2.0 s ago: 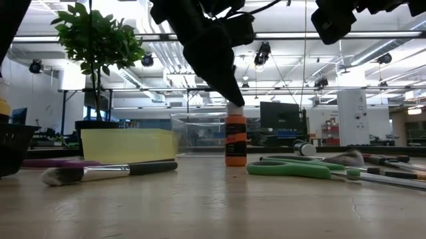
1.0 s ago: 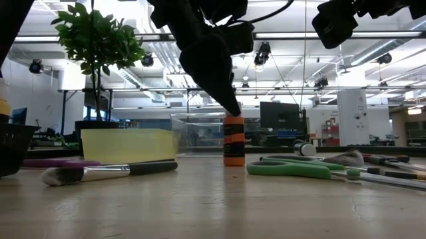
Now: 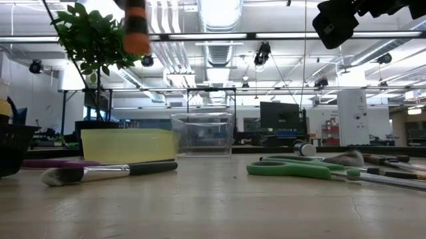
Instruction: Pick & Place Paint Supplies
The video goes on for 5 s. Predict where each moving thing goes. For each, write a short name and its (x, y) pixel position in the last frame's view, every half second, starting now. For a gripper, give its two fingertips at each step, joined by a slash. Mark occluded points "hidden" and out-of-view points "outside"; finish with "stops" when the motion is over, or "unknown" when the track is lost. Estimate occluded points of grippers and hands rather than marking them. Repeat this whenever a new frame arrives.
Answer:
orange paint bottle: (136, 19) (35, 17) hidden hidden hidden hidden hidden hidden hidden hidden hidden
robot's left gripper: (142, 3)/outside (48, 3)/outside outside outside outside outside outside (66, 11)/(55, 1) outside outside outside
robot's right gripper: outside/(319, 9) outside outside outside outside outside outside outside (330, 40)/(311, 50) (319, 104)/(303, 95) (327, 136)/(308, 130)

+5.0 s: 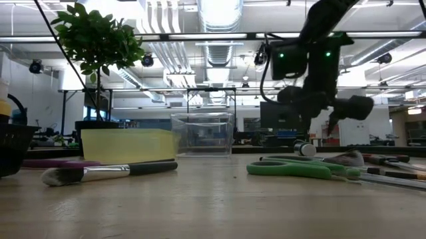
dark green paint bottle: (304, 149) (301, 150) (305, 150) (311, 144) (300, 137) (296, 143) (300, 147) (303, 151) (306, 136) (307, 89) (323, 41)
robot's right gripper: (327, 136)/(308, 130) (317, 152)/(298, 148) (315, 159)/(296, 154) (304, 145)/(296, 143) (294, 128)/(286, 127) (286, 140)/(278, 139) (301, 147)/(285, 145) (319, 161)/(304, 159) (315, 156)/(310, 156) (320, 87)/(311, 96) (352, 37)/(334, 52)

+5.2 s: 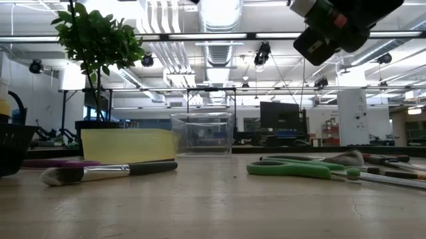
dark green paint bottle: (329, 22) (325, 16) (316, 15) (312, 15) (312, 13) (311, 11) (288, 12) (145, 3) (4, 4) hidden hidden
robot's right gripper: (352, 28)/(333, 44) (349, 28)/(329, 44) (334, 21)/(314, 38) (333, 21)/(313, 37) (333, 22)/(313, 38) (330, 21)/(311, 37) outside/(297, 23) outside/(290, 23) outside/(288, 20) stops

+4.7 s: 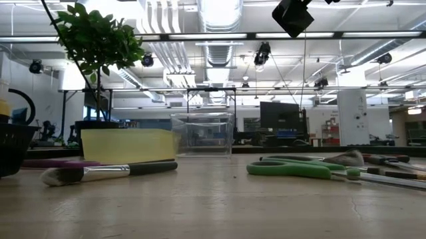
robot's left gripper: outside outside outside outside outside outside outside outside outside outside/(158, 3) outside
robot's right gripper: outside/(287, 20) outside/(287, 20) outside/(287, 20) outside/(287, 20) outside/(287, 20) outside/(287, 20) outside/(287, 20) (371, 42)/(342, 73) outside/(417, 84) outside outside

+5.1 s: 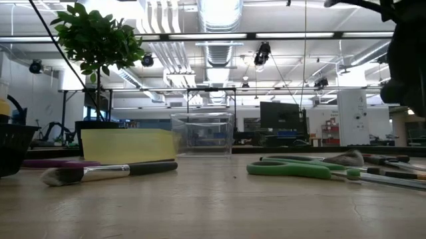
black paint bottle: hidden hidden hidden hidden hidden (421, 137) (362, 38) (327, 21) (305, 10) (304, 7) (303, 6)
robot's right gripper: outside outside outside outside outside outside (362, 43)/(345, 56) (308, 19)/(292, 31) (300, 3)/(283, 17) outside/(282, 12) outside/(279, 8)

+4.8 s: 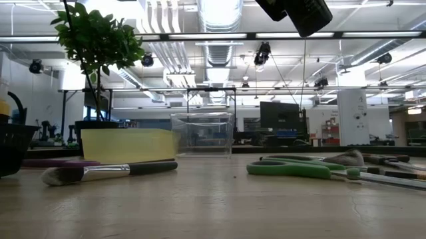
black paint bottle: (304, 6) (301, 6) (299, 5) (297, 4) (298, 5) (226, 43) hidden hidden hidden hidden hidden
robot's left gripper: outside outside outside outside outside (239, 4)/(234, 1) outside outside outside outside outside
robot's right gripper: outside/(281, 8) outside/(279, 8) outside/(277, 7) outside/(275, 5) outside/(268, 11) outside/(279, 30) outside/(285, 25) outside/(283, 23) outside/(288, 19) outside/(292, 15) outside/(292, 16)

